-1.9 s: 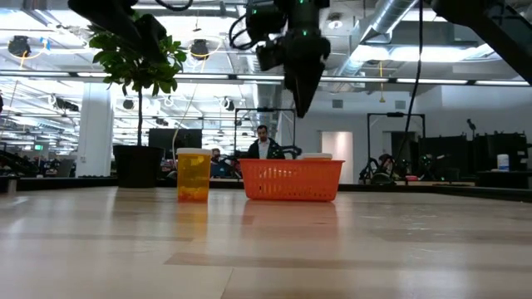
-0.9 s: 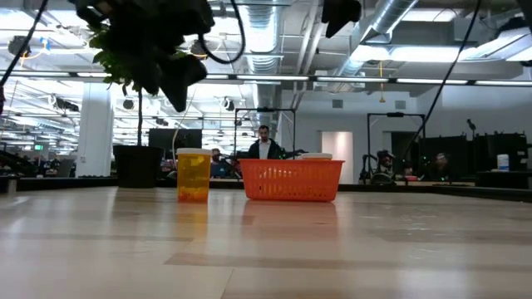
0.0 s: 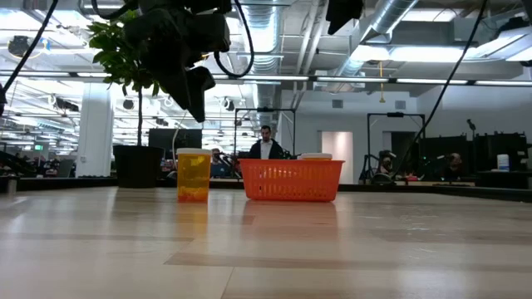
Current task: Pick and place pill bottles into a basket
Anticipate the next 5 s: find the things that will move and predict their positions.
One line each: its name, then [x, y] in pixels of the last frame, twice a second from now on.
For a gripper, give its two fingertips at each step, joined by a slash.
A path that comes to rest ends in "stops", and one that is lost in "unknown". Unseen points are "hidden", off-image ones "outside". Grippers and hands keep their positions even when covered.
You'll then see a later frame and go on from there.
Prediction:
robot's left gripper: [201, 122]/[188, 111] [214, 125]/[200, 115] [209, 130]/[193, 119] [207, 139]/[189, 129] [202, 143]/[182, 133] [203, 144]/[181, 135] [204, 143]/[181, 137] [206, 153]/[181, 146] [208, 158]/[183, 152] [210, 164]/[185, 160] [209, 167]/[184, 163]

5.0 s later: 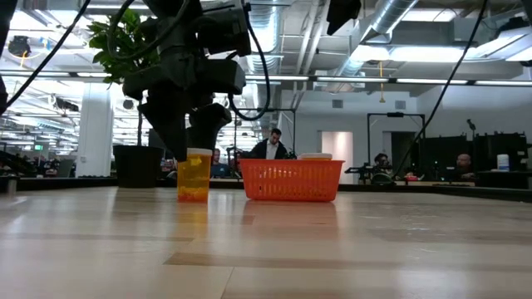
amber pill bottle with white cap: [194, 175] [194, 175] [195, 173] [200, 161] [214, 136] [234, 125] [251, 129] [262, 136] [265, 145] [265, 163] [265, 176]
robot's left gripper: [209, 167]/[184, 163] [207, 167]/[186, 163] [203, 166]/[187, 163] [203, 156]/[188, 153] [219, 125]/[204, 125] [241, 111]/[226, 114] [260, 113]/[246, 115] [269, 125]/[256, 125] [268, 140]/[255, 139] [269, 144]/[255, 143] [253, 139]/[238, 137]
robot's right gripper: [329, 22]/[329, 34] [329, 22]/[329, 34] [328, 22]/[329, 34] [329, 22]/[329, 34] [330, 27]/[331, 38] [336, 26]/[338, 36] stops

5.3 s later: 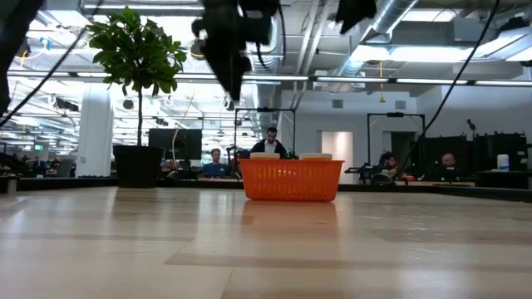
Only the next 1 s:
robot's left gripper: [234, 105]/[226, 97] outside outside
robot's right gripper: [338, 27]/[342, 37] outside outside

